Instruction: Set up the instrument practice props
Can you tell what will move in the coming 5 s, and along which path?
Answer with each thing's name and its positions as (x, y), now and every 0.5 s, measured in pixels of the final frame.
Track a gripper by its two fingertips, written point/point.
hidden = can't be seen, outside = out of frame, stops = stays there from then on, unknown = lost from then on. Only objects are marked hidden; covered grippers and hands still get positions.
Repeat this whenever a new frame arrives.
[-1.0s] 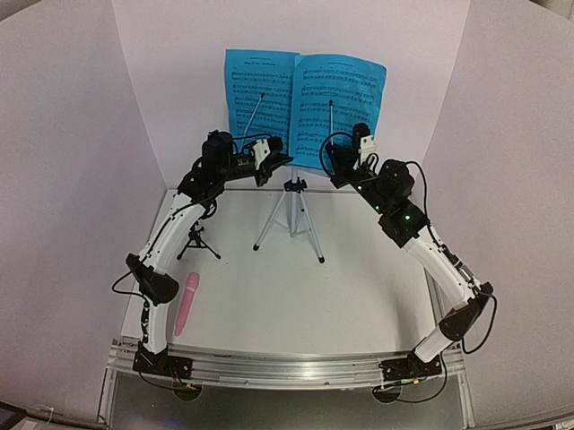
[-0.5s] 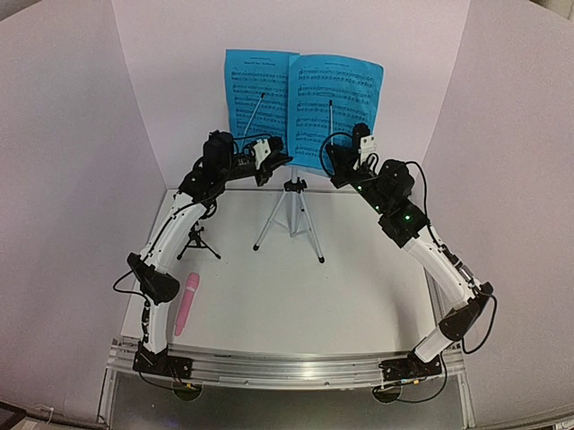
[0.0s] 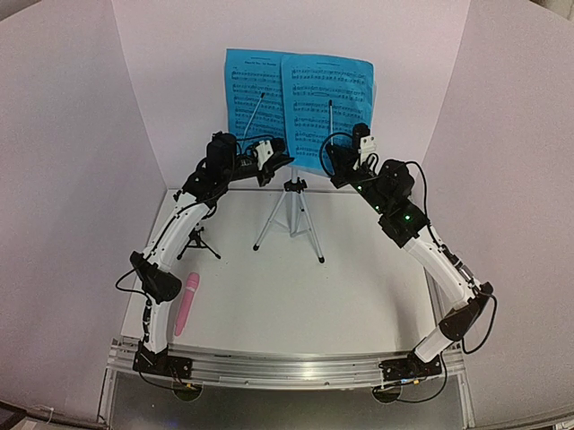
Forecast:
left gripper: (294, 159)/(291, 156) (294, 155)/(291, 152) (294, 154)/(291, 151) (294, 155)/(291, 152) (295, 155)/(291, 153) (296, 156)/(292, 152) (294, 159)/(289, 149) (290, 159)/(285, 146) (269, 168)/(264, 149) (229, 223)/(225, 195) (199, 293)/(198, 271)
right gripper: (327, 146)/(333, 144) (327, 146)/(333, 144) (327, 146)/(333, 144) (327, 146)/(333, 144) (327, 146)/(333, 144) (327, 146)/(333, 144) (327, 146)/(333, 144) (325, 148)/(336, 145) (330, 155)/(344, 147) (348, 177)/(368, 169) (366, 221)/(382, 218)

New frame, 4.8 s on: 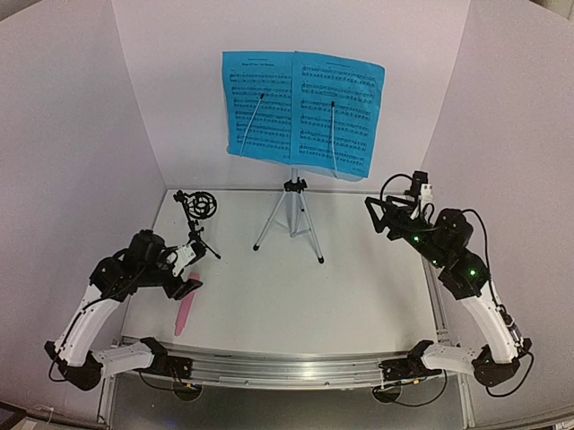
pink microphone: (187, 303) (187, 303) (187, 302) (189, 298) (182, 262) (176, 183) (190, 170) (190, 173) (195, 181) (201, 198) (203, 211)
left gripper: (203, 284)/(205, 252) (195, 307)/(187, 299) (195, 303)/(186, 296) (196, 298)/(187, 291) (189, 264)/(178, 260) (187, 183)/(172, 187) (200, 169)/(185, 174) (200, 171)/(184, 177) (204, 180)/(189, 184) (210, 189)/(192, 189) (192, 205)/(170, 203)
right gripper: (367, 199)/(387, 197) (365, 254)/(374, 248) (368, 254)/(376, 249) (371, 253)/(379, 249) (372, 251)/(380, 247) (371, 251)/(379, 246) (377, 251)/(385, 248) (379, 252)/(387, 248) (378, 252)/(387, 248) (376, 252)/(385, 248) (388, 254)/(396, 249)

